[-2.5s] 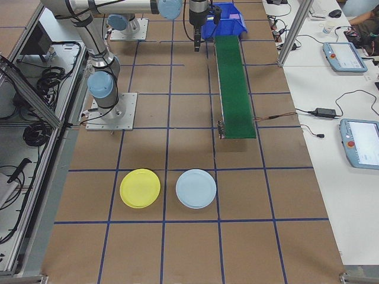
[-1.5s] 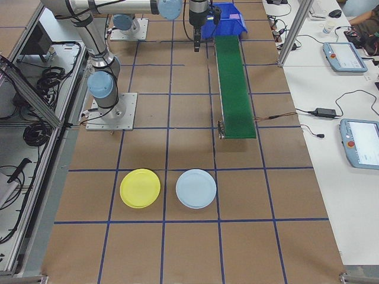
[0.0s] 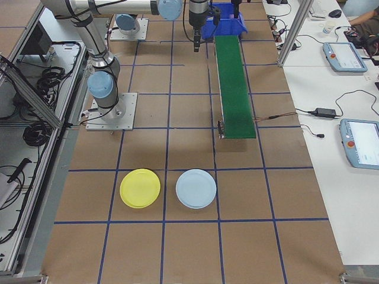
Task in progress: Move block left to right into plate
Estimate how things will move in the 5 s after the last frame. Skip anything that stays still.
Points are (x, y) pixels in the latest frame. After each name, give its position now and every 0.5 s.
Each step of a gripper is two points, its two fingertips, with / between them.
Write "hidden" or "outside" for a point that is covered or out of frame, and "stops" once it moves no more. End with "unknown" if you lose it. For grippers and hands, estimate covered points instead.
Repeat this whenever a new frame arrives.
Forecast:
purple block: (235, 19) (235, 12) (235, 5) (234, 15) (232, 28) (228, 40) hidden hidden hidden (230, 53) (231, 56)
robot's left gripper: (237, 17)/(237, 23) (236, 22)/(236, 25) (237, 8)/(237, 11) (235, 10)/(235, 14) (233, 29)/(231, 36) (230, 32)/(228, 41) (229, 14)/(227, 22) (223, 2)/(222, 10) outside/(221, 7) (216, 10)/(221, 17) (216, 17)/(221, 24)
robot's right gripper: (197, 40)/(197, 52) (197, 40)/(197, 52) (197, 40)/(197, 52) (197, 40)/(197, 52) (197, 40)/(197, 52) (198, 40)/(198, 52) (206, 39)/(207, 52) (225, 60)/(224, 76) (229, 81)/(230, 98) (230, 91)/(232, 108) (235, 88)/(238, 105)

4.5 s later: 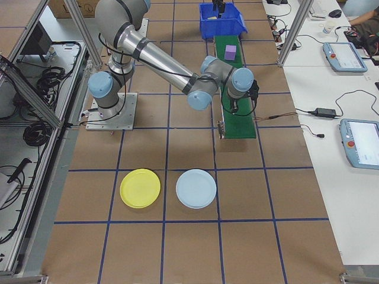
purple block: (230, 53) (231, 56) (231, 60) (232, 63) (233, 67) (234, 71) hidden hidden hidden hidden (235, 94)
yellow block: hidden hidden hidden hidden hidden (228, 19) (228, 25) (227, 33) (226, 41) (227, 44) (227, 48)
robot's left gripper: (216, 11)/(221, 18) (216, 18)/(221, 25) (214, 25)/(216, 29) (216, 23)/(217, 26) (227, 7)/(229, 10) (233, 15)/(233, 18) (228, 33)/(227, 38) (229, 32)/(228, 40) (227, 11)/(226, 19) outside outside
robot's right gripper: (231, 91)/(232, 108) (236, 88)/(238, 105) (240, 87)/(241, 104) (237, 88)/(236, 105) (237, 87)/(237, 104) (236, 88)/(236, 105) (235, 88)/(234, 105) (236, 88)/(235, 105) (236, 88)/(235, 104) (239, 88)/(236, 105) (240, 89)/(238, 105)

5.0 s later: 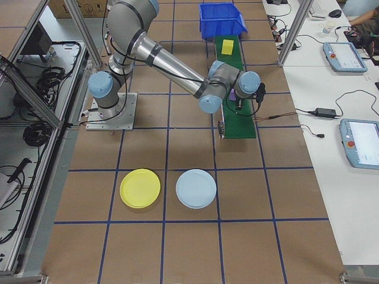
purple block: (235, 94) (236, 98) (237, 103) (238, 107) (236, 112) (234, 119) (214, 157) (207, 166) (202, 172) (196, 179) (195, 179)
yellow block: (227, 47) (228, 51) (229, 54) (229, 58) (230, 61) (230, 65) (231, 69) (232, 73) (232, 77) (233, 81) (233, 86)
robot's right gripper: (240, 89)/(238, 105) (241, 88)/(239, 104) (242, 92)/(240, 108) (243, 100)/(242, 113) (239, 112)/(239, 116) (236, 122)/(236, 126) (217, 157)/(217, 161) (202, 172)/(202, 186) (200, 172)/(200, 190) (208, 147)/(208, 165) (236, 103)/(234, 120)

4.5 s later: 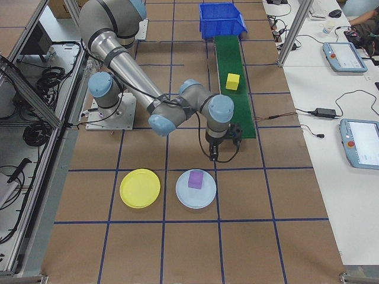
yellow block: (233, 82) (233, 86) (234, 90) (234, 94) (234, 98) (234, 103) (232, 111) (218, 126) (184, 153) (151, 180) (146, 182)
robot's right gripper: (211, 142)/(211, 161) (238, 100)/(236, 117) (248, 84)/(242, 100) (245, 86)/(238, 101) (244, 88)/(238, 103) (240, 98)/(236, 107) (240, 107)/(238, 112) (222, 130)/(223, 134) (178, 165)/(178, 170) (154, 180)/(153, 185) (146, 175)/(142, 193)

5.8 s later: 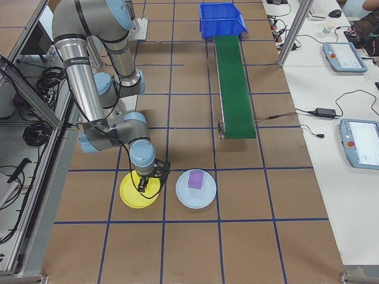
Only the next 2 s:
robot's right gripper: (151, 169)/(145, 187) (181, 132)/(177, 149) (200, 92)/(198, 105) (199, 51)/(197, 63) (195, 40)/(194, 51)

